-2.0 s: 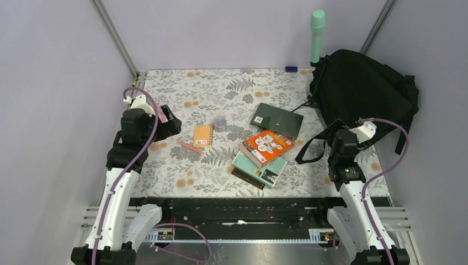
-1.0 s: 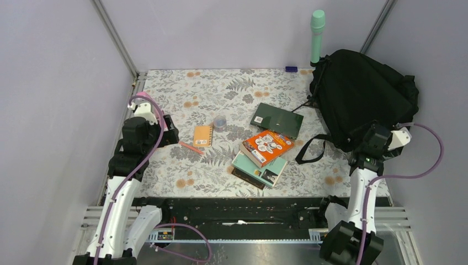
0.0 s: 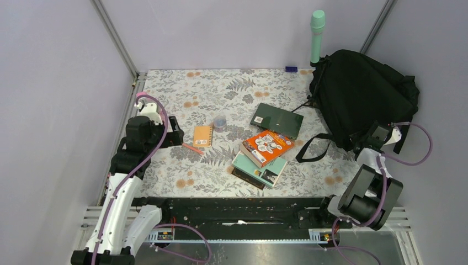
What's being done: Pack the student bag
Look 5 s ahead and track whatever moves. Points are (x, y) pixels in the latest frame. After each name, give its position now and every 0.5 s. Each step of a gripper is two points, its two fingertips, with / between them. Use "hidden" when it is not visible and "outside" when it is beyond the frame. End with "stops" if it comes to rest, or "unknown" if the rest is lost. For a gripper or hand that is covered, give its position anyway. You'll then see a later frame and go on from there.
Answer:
black backpack: (363, 99) (370, 111) (374, 119) (355, 104) (351, 100) (352, 100) (352, 100) (352, 100) (354, 101) (356, 102) (350, 119)
mint green microphone on tripod: (318, 64) (320, 69) (322, 72) (305, 63) (297, 59) stops
robot's right gripper: (355, 136)/(358, 141) (372, 155)/(372, 155) (375, 141)/(383, 160) (343, 119)/(360, 132) (361, 130)/(375, 149) (350, 118)/(366, 132) (321, 92)/(336, 101) (312, 96)/(328, 99) (307, 99)/(320, 101) (313, 99)/(313, 99) (336, 96)/(336, 96)

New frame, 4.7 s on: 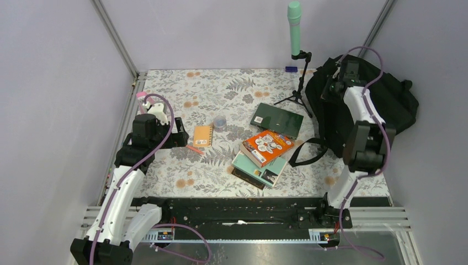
black backpack: (360, 104) (341, 133) (325, 147) (312, 148) (311, 154) (280, 143) (232, 147) (222, 149) (223, 149) (225, 147) (229, 145)
teal book: (260, 167) (260, 167) (260, 167) (260, 167) (260, 167) (260, 167) (260, 167) (260, 167) (260, 167) (265, 168) (271, 170)
dark brown book: (254, 171) (254, 171) (254, 171) (254, 171) (254, 171) (254, 171) (254, 171) (254, 171) (254, 171) (258, 173) (263, 178)
robot's left gripper: (167, 137)/(188, 135) (165, 136)/(187, 135) (190, 133)/(208, 139) (244, 134)/(257, 143) (269, 134)/(279, 139) (257, 129)/(258, 130) (230, 116)/(230, 116) (233, 116)/(234, 116) (225, 108)/(225, 108) (215, 107)/(215, 107) (193, 109)/(204, 113)
robot's right gripper: (322, 98)/(322, 98) (338, 93)/(338, 93) (304, 100)/(304, 100) (277, 121)/(277, 121) (281, 132)/(281, 132) (289, 139)/(301, 125) (287, 130)/(302, 119) (273, 134)/(286, 125) (251, 152)/(261, 138) (234, 170)/(245, 155) (252, 144)/(252, 144)

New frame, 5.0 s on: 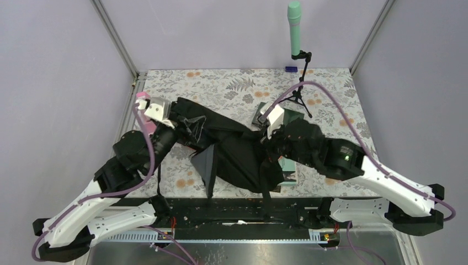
black backpack: (229, 145) (232, 141) (236, 136) (240, 132) (244, 135) (250, 139) (242, 128) (236, 118) (236, 114) stops
orange pen: (191, 148) hidden hidden hidden hidden hidden hidden (188, 151) (184, 152) stops
robot's left gripper: (189, 110)/(205, 115) (207, 121)/(225, 140) (216, 141)/(234, 157) (218, 147)/(219, 148) (207, 137)/(208, 138) (219, 143)/(219, 144) (212, 134)/(212, 134) (199, 126)/(203, 128) (167, 118)/(190, 121) (177, 124)/(195, 118) (193, 111)/(207, 102)
robot's right gripper: (255, 141)/(255, 141) (264, 116)/(264, 116) (269, 116)/(269, 116) (271, 117)/(271, 117) (276, 139)/(276, 139) (269, 132)/(286, 120) (288, 128)/(313, 118) (261, 148)/(281, 139) (256, 148)/(276, 140) (262, 151)/(281, 145) (260, 156)/(278, 149)

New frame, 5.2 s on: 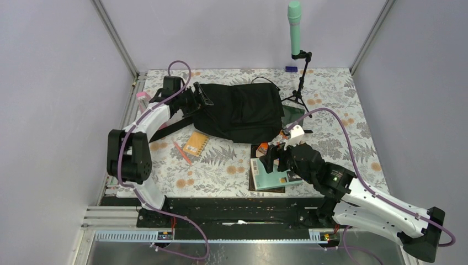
black backpack: (237, 112) (241, 109) (237, 133) (235, 136) (235, 136) (235, 136) (234, 136) (231, 135) (232, 135) (225, 130) (216, 126)
robot's left gripper: (201, 111)/(213, 104) (216, 105)/(216, 105) (209, 144)/(212, 144) (179, 140)/(200, 137) (164, 129)/(185, 124) (155, 131)/(177, 125) (155, 132)/(177, 126) (172, 137)/(192, 132) (181, 142)/(200, 137) (187, 130)/(187, 130) (173, 106)/(173, 106)
robot's right gripper: (260, 157)/(278, 150) (266, 156)/(274, 152) (262, 158)/(270, 155) (247, 160)/(261, 152) (205, 166)/(220, 154) (193, 157)/(205, 149) (204, 146)/(204, 146) (261, 131)/(261, 131) (265, 133)/(265, 133) (268, 132)/(268, 132) (254, 125)/(269, 124)

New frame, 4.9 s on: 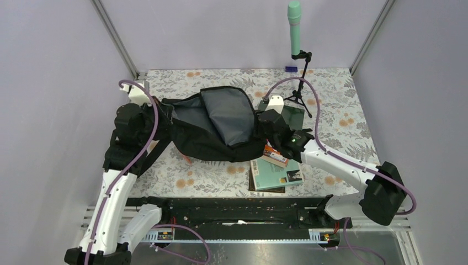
dark green book: (279, 116) (279, 116) (279, 116) (279, 116) (279, 116) (279, 116) (277, 114) (287, 112) (298, 112) (319, 122) (323, 128)
robot's left gripper: (172, 106)/(172, 106) (177, 110)/(177, 110) (183, 110)/(183, 110) stops
robot's right gripper: (255, 124)/(266, 124) (279, 121)/(301, 122) (303, 118)/(318, 128) (299, 116)/(308, 127) (297, 115)/(305, 125) (295, 115)/(301, 124) (295, 116)/(297, 119) (301, 104)/(302, 106) (311, 108)/(314, 109) (330, 108)/(333, 109) (329, 123)/(332, 123)

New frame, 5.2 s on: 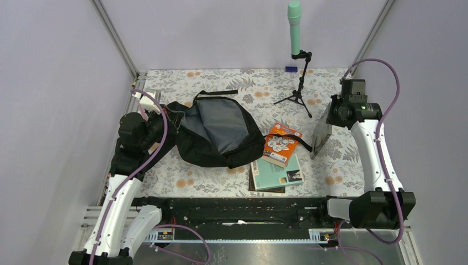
black backpack: (219, 131) (219, 131) (220, 133) (222, 130) (224, 124) (226, 119) (223, 125) (221, 131) (220, 134) stops
dark green book: (322, 130) (322, 133) (310, 120) hidden hidden hidden hidden (222, 119) hidden hidden hidden
orange book: (282, 144) (282, 144) (280, 144) (280, 143) (281, 142) (281, 141) (286, 137) stops
robot's left gripper: (184, 112)/(184, 112) (184, 112)/(184, 112) (191, 114)/(191, 114) (197, 117)/(197, 117) (198, 117)/(198, 118) (198, 117)/(198, 118) (198, 117)/(198, 117) (199, 117)/(199, 118) (199, 120)/(199, 120) (197, 120)/(197, 120) (191, 120)/(191, 120)
robot's right gripper: (328, 121)/(331, 122) (325, 127)/(327, 127) (317, 122)/(320, 122) (267, 125)/(270, 123) (230, 131)/(232, 128) (239, 116)/(242, 114) (235, 119)/(238, 118) (220, 121)/(223, 120) (216, 127)/(219, 126) (211, 131)/(214, 129) (211, 140)/(213, 138)

